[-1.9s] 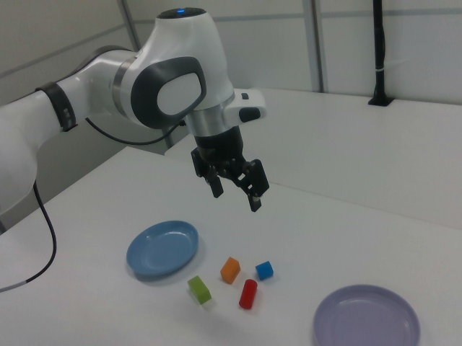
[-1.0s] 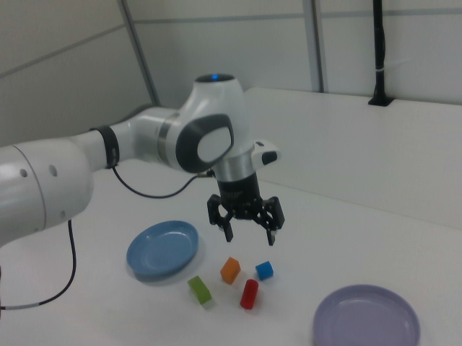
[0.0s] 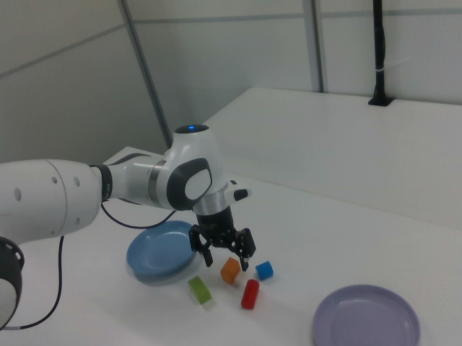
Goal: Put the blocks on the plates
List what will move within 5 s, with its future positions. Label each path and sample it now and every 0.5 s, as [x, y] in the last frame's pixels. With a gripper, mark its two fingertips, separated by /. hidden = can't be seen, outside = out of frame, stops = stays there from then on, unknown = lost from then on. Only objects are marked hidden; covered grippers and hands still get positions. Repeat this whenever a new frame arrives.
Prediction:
orange block: [230, 270] [231, 270] [231, 270] [223, 263] [193, 237] [186, 240] [178, 243] [174, 244] [174, 244] hidden hidden
gripper: [245, 269]/[212, 265] [248, 275]/[222, 270] [241, 275]/[224, 272] [237, 268]/[226, 266] [191, 239]/[180, 238] [178, 244]/[168, 243] [181, 242]/[159, 240] [202, 240]/[168, 247] [238, 270]/[204, 286] [229, 275]/[194, 289] [201, 279]/[168, 288]

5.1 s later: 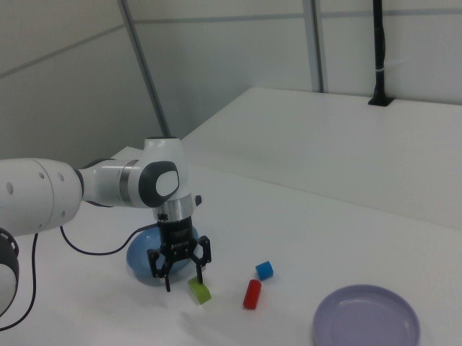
orange block: hidden hidden hidden [174, 244] [174, 244] [174, 244] [177, 244] [182, 244] stops
green block: [199, 290] [199, 292] [198, 294] [197, 296] [177, 276] [158, 256] [151, 247] stops
gripper: [200, 281]/[169, 289] [207, 285]/[176, 294] [203, 289]/[182, 296] [201, 290]/[189, 294] [174, 255]/[161, 259] [155, 244]/[144, 244] [167, 241]/[149, 241] [221, 230]/[197, 224] [271, 263]/[251, 244] [265, 281]/[251, 263] [269, 281]/[261, 272]

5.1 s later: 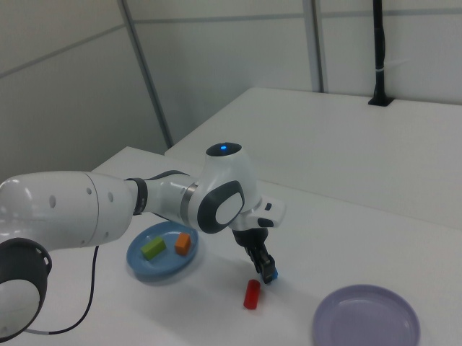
blue cube: [269, 272] [318, 278] [351, 293] [373, 318] [386, 333] stops
red cylinder: [252, 295] [252, 295] [252, 295] [252, 295] [252, 295] [252, 295] [252, 295] [257, 293] [272, 289] [308, 302] [346, 317]
gripper: [268, 281]/[262, 272] [305, 274]/[295, 266] [376, 314]/[358, 308] [388, 331]/[367, 324] [390, 328]/[346, 316] [305, 297]/[263, 292] [271, 293]/[235, 290] [268, 296]/[249, 295] [275, 294]/[262, 293] [341, 302]/[325, 300] [367, 321]/[351, 317]

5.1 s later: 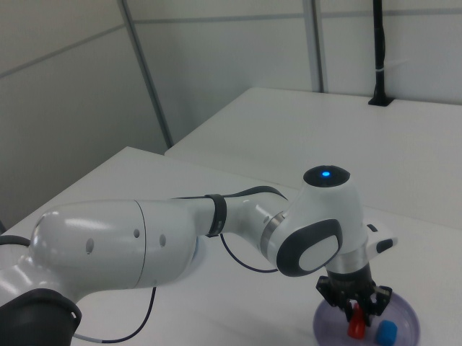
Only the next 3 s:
gripper: [369, 322]/[352, 319] [370, 316]/[336, 308] [301, 262]/[270, 249] [247, 238]/[223, 221] [211, 224]/[187, 208] [217, 208]/[189, 196] [218, 198]/[189, 187]

